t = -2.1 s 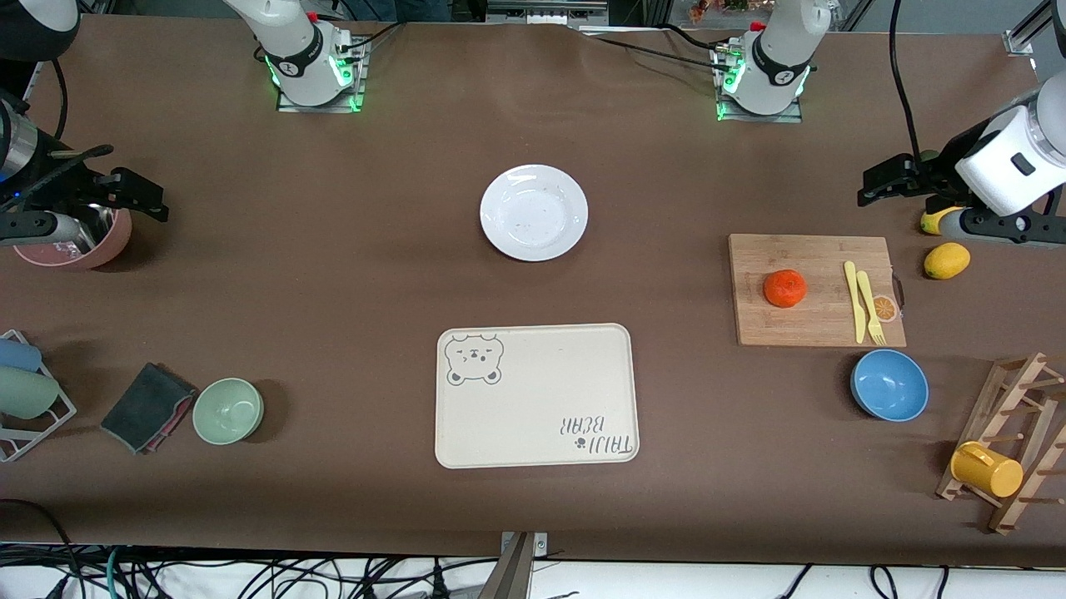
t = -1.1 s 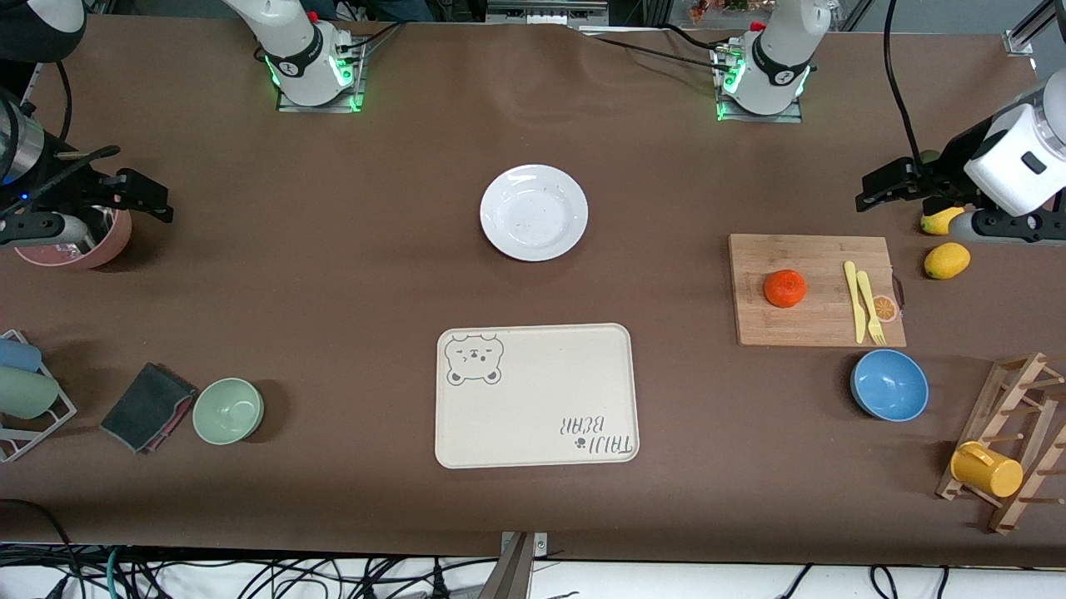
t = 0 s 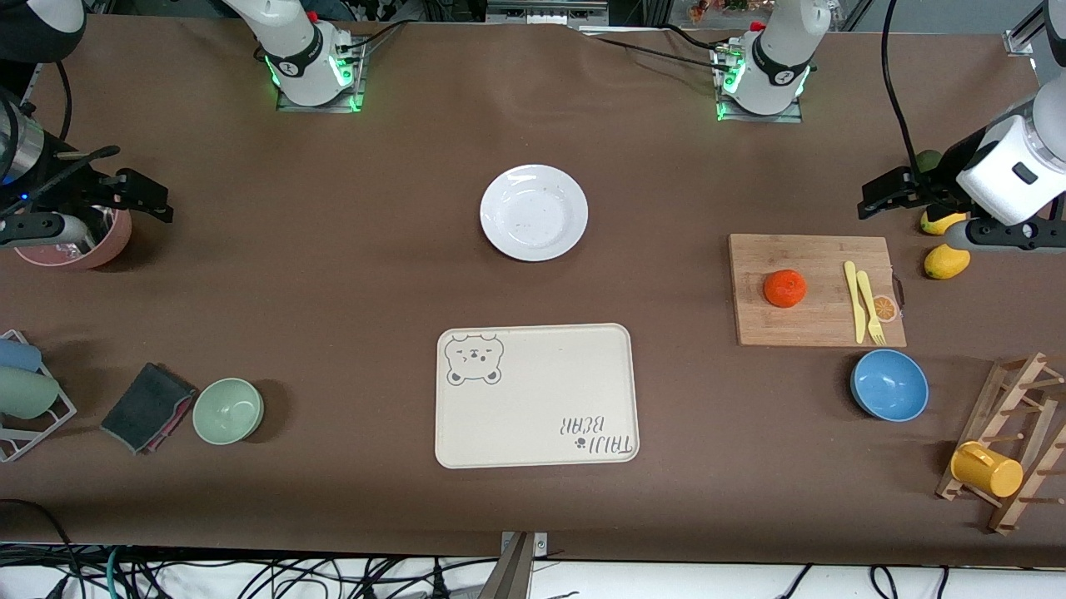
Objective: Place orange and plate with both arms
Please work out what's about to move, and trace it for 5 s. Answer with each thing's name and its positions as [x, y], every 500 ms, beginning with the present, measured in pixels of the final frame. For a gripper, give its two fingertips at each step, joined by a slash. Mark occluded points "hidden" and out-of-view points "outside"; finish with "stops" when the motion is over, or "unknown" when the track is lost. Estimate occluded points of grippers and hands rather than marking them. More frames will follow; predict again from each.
robot's left gripper: [863, 212]/[926, 214] [874, 215]/[939, 212] [885, 218]/[950, 212] [892, 229]/[954, 221] [899, 228]/[962, 219] [899, 254]/[966, 246] [892, 265]/[957, 256] [881, 313]/[932, 294] [815, 328]/[859, 312] [776, 315]/[816, 298] [768, 298]/[807, 283]

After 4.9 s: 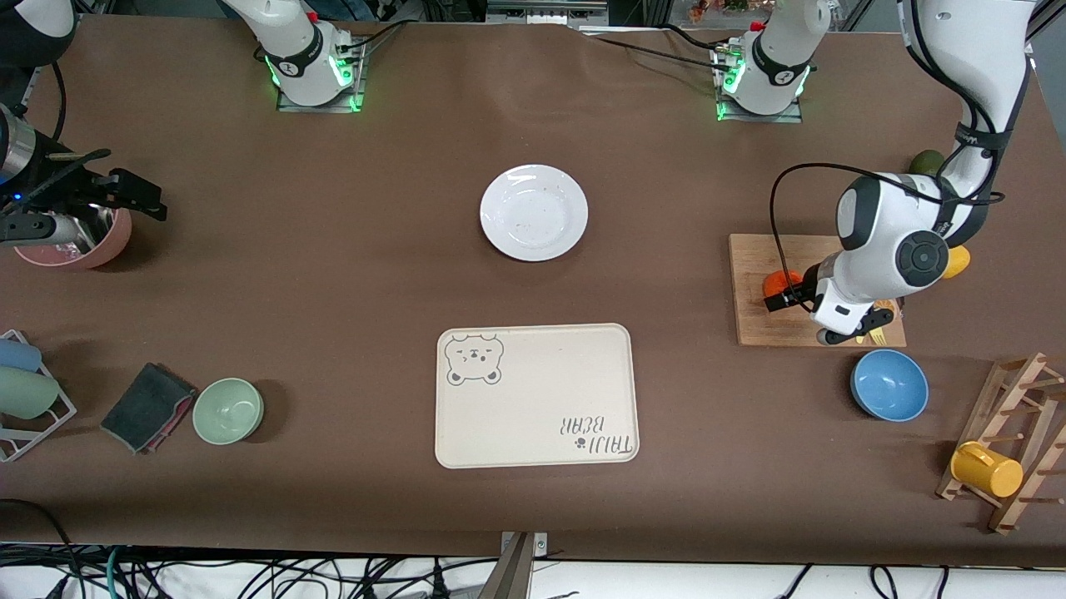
orange: [784, 288] [784, 288] [773, 293] [760, 298] [739, 301] [648, 280] [575, 261] hidden hidden [531, 196] [533, 199]
robot's left gripper: [770, 302]/[809, 287] [761, 290]/[801, 276] [760, 289]/[799, 277] [766, 294]/[796, 285] [723, 305]/[753, 291] [632, 299]/[661, 282] [551, 258]/[580, 242] [537, 247]/[566, 233] [532, 251]/[569, 231] [578, 285]/[617, 261] [685, 340]/[726, 316]
robot's right gripper: [98, 217]/[161, 214] [98, 217]/[161, 214] [98, 217]/[161, 214] [98, 217]/[161, 214] [98, 217]/[161, 214] [98, 217]/[160, 214] [98, 217]/[160, 214] [98, 217]/[160, 214] [98, 217]/[160, 214] [127, 208]/[185, 204] [204, 208]/[250, 201]

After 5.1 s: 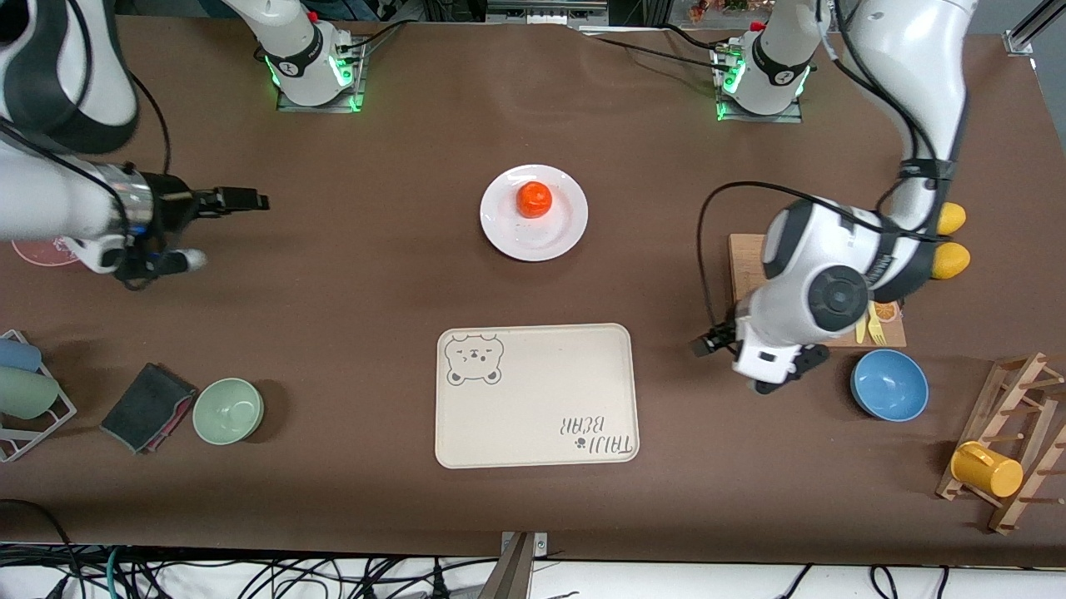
orange: [533, 200] [533, 200] [533, 200] [533, 200] [533, 200] [533, 200] [533, 200] [534, 200] [530, 214] [522, 240] [535, 305]
white plate: [533, 213] [533, 213] [533, 213] [533, 213] [533, 213] [533, 213] [533, 213] [533, 213] [529, 225] [523, 250] [529, 316]
robot's left gripper: [701, 342]/[743, 319] [793, 335]/[840, 321] [871, 323]/[921, 307] [877, 296]/[931, 281] [927, 251]/[985, 234] [923, 238]/[982, 222] [894, 222]/[960, 210] [888, 213]/[958, 208] [894, 210]/[964, 207] [882, 217]/[949, 210] [884, 218]/[951, 213]
robot's right gripper: [222, 211]/[266, 204] [323, 242]/[356, 239] [421, 255]/[455, 250] [453, 230]/[489, 221] [478, 228]/[508, 218] [481, 239]/[506, 226] [491, 234]/[505, 222] [497, 228]/[498, 227] [496, 230]/[497, 229] [484, 262]/[484, 261] [486, 326]/[486, 326]

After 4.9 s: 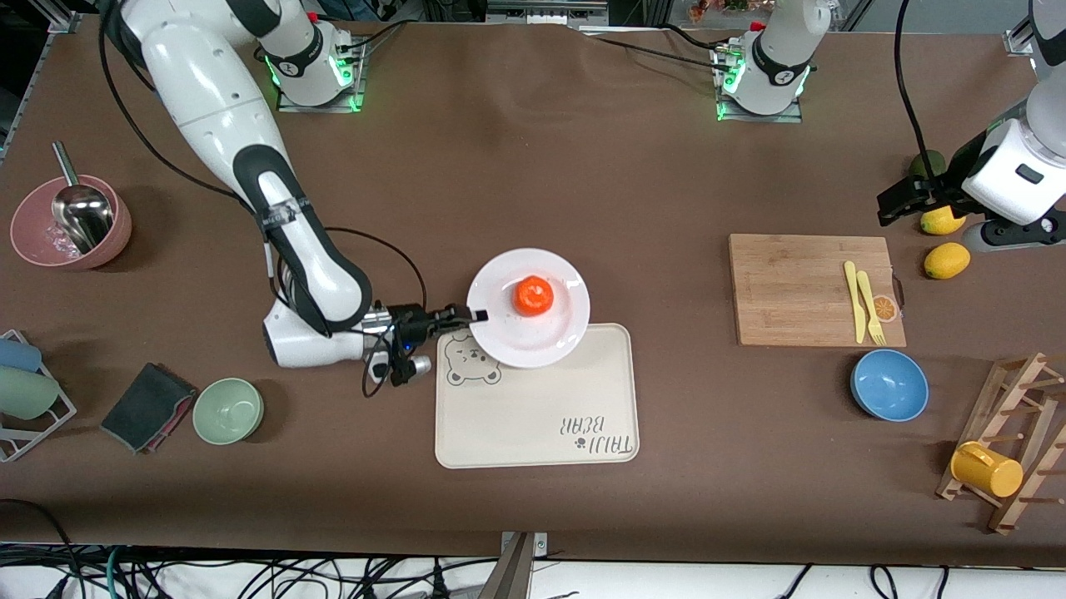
orange: [533, 296] [547, 358] [549, 369] stops
white plate: [528, 308] [538, 371] [539, 380] stops
robot's left gripper: [883, 218]/[950, 212] [882, 229]/[947, 227] [883, 238]/[949, 236] stops
robot's right gripper: [485, 317]/[485, 316] [494, 370]/[494, 370] [494, 378]/[499, 376] [449, 395]/[480, 377] [353, 389]/[394, 360] [172, 351]/[235, 324] [100, 245]/[166, 227] [127, 218]/[188, 214] [93, 214]/[155, 214] stops

